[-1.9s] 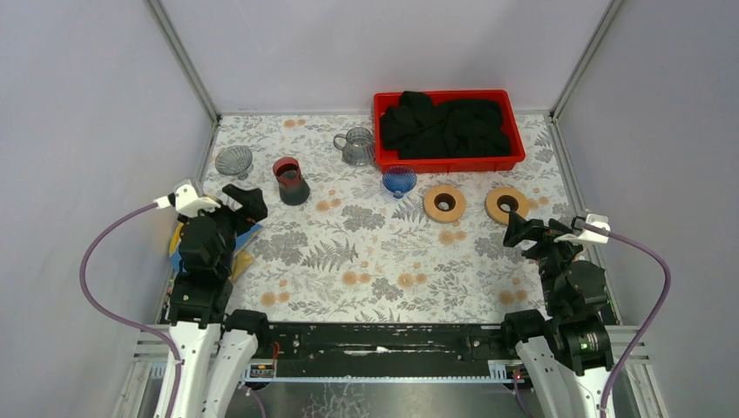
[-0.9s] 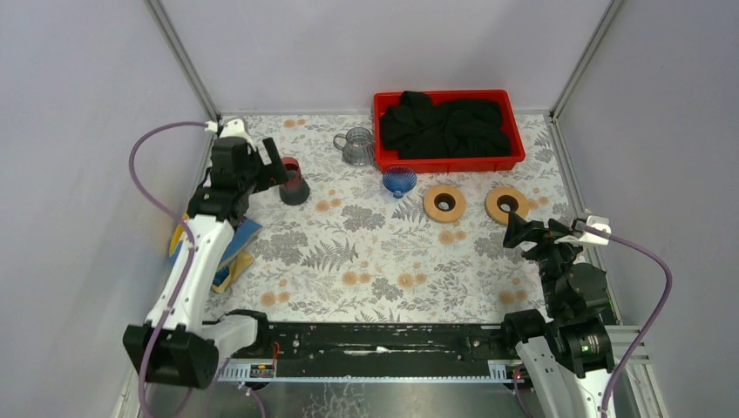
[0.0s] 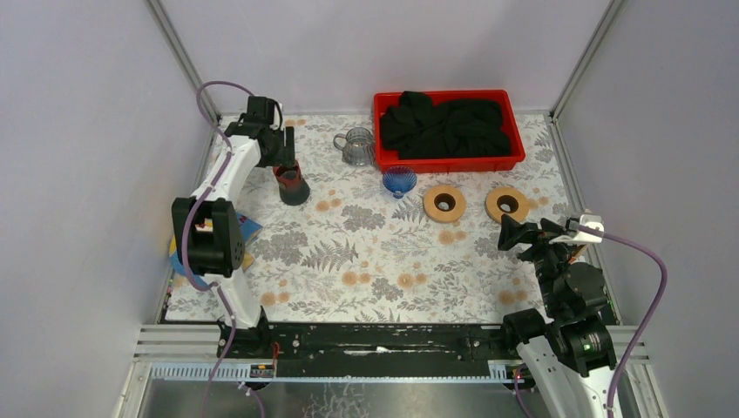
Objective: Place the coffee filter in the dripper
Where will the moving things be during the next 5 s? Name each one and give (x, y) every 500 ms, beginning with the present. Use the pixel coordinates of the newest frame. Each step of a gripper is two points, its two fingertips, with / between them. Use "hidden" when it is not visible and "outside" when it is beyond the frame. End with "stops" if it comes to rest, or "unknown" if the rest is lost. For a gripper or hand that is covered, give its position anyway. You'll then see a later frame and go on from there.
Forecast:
dark glass carafe with red rim: (291, 181) (295, 180) (300, 180) (304, 181) (304, 181) (307, 181) (317, 188) (318, 220) (330, 235) (337, 237) (338, 238)
robot's left gripper: (262, 165)/(286, 164) (272, 163)/(287, 163) (283, 166)/(286, 166) (283, 181)/(284, 181) (283, 156)/(289, 155) (291, 165)/(295, 165) (299, 179)/(299, 178) (300, 213)/(301, 213) (312, 229)/(312, 229) (321, 231)/(322, 231) (322, 229)/(328, 229)

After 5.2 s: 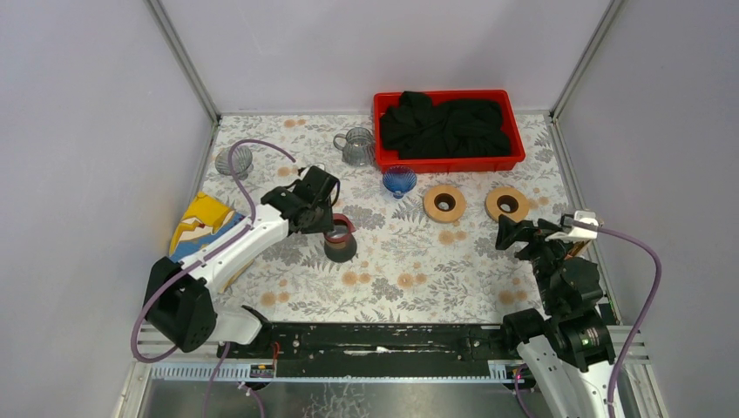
robot's left gripper: (318, 228)/(329, 227) (311, 214)/(336, 213) (284, 196)/(317, 193) (274, 200)/(307, 197) (280, 203)/(312, 201) (281, 203)/(313, 202) stops
robot's right gripper: (501, 214)/(537, 218) (487, 207)/(522, 208) (464, 204)/(497, 207) (452, 199)/(482, 202) (453, 195)/(476, 203) (448, 199)/(467, 207) (450, 200)/(463, 206) stops

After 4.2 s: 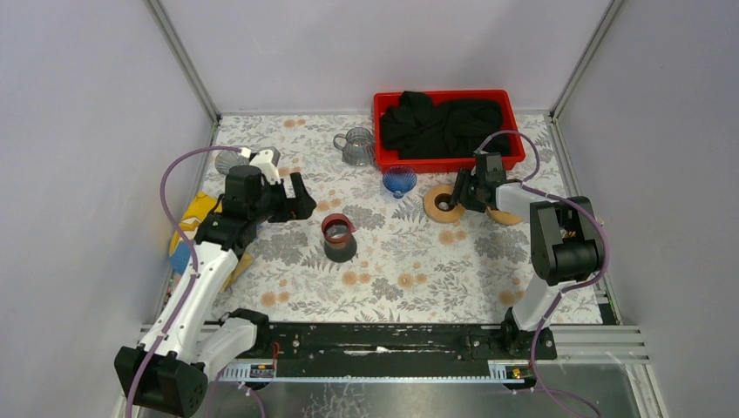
wooden ring holder: (445, 203) (436, 203) (427, 202) (408, 205) (372, 213) (341, 221) (335, 224) stops
robot's right gripper: (450, 202)/(464, 206) (452, 206)/(464, 209) (444, 206)/(456, 208) (413, 197)/(425, 197) (373, 203)/(385, 200) (347, 216)/(359, 211) (342, 220)/(354, 214) (341, 219)/(355, 212) (338, 220)/(354, 212) (337, 217)/(357, 206) (364, 190)/(389, 177)

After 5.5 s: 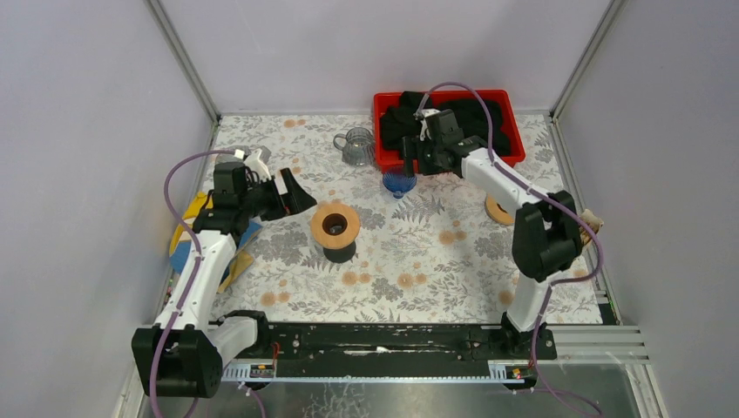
blue ribbed cone dripper: (398, 181) (398, 181) (397, 179) (399, 173) (391, 175) (371, 188) (347, 198) (335, 206) (334, 210) stops
robot's left gripper: (291, 206)/(316, 200) (292, 209)/(316, 203) (294, 210)/(317, 204) (295, 210)/(318, 204) (313, 213)/(335, 208) (314, 210)/(336, 204) (304, 200)/(327, 194) (305, 207)/(325, 202) (310, 211)/(323, 208) (314, 212)/(321, 210) (316, 215)/(321, 214)
robot's right gripper: (404, 173)/(428, 169) (406, 177)/(421, 176) (410, 178)/(410, 178) (412, 174)/(413, 174) (408, 171)/(409, 171) (379, 188)/(380, 188) (360, 192)/(361, 192) (346, 201)/(347, 200) (345, 205)/(346, 205) stops

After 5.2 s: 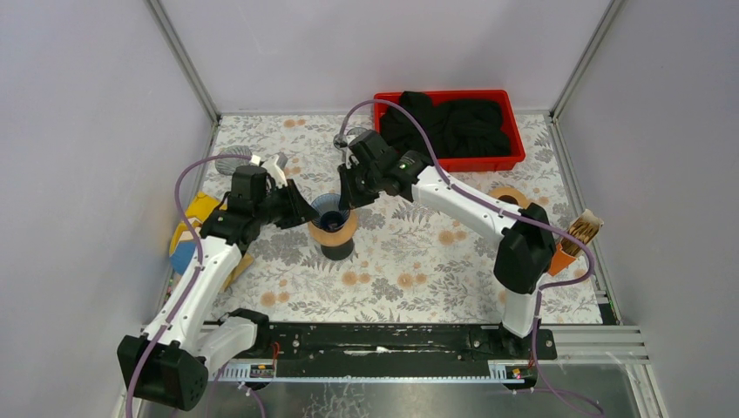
robot's left gripper: (317, 215)/(319, 214) (317, 215)/(319, 214) (316, 215)/(320, 214) (312, 218)/(321, 216) (296, 206)/(317, 202) (275, 201)/(305, 196) (271, 205)/(302, 200) stops
robot's right gripper: (341, 207)/(342, 207) (341, 207)/(342, 207) (341, 207)/(342, 207) (337, 209)/(348, 205) (342, 192)/(366, 182) (417, 181)/(450, 175) (496, 179)/(533, 189) (551, 194)/(582, 215) (576, 197)/(598, 221) (588, 217)/(595, 227) (589, 222)/(593, 228)

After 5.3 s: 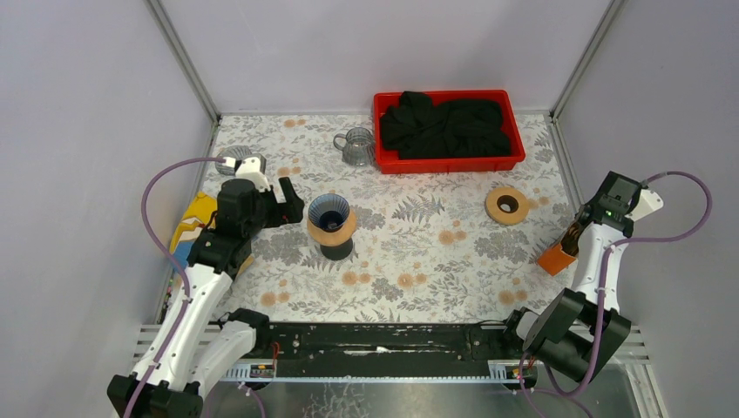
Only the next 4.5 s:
brown paper coffee filter: (580, 233) (580, 233) (580, 233) (580, 233) (580, 231) (581, 228) (573, 208) (540, 179) (485, 174) (449, 171)
robot's left gripper: (271, 205)/(303, 202) (271, 205)/(303, 202) (271, 205)/(304, 202) (271, 205)/(304, 202) (271, 205)/(304, 202) (272, 205)/(304, 202) (275, 205)/(307, 203) (287, 201)/(317, 202) (313, 199)/(340, 202) (346, 196)/(375, 204)
robot's right gripper: (589, 224)/(593, 230) (589, 227)/(592, 231) (588, 228)/(590, 231) (588, 228)/(588, 228) (592, 214)/(592, 214) (594, 206)/(594, 206) (597, 188)/(597, 188) (563, 166)/(563, 166) (501, 160)/(501, 160) (461, 156)/(461, 156)

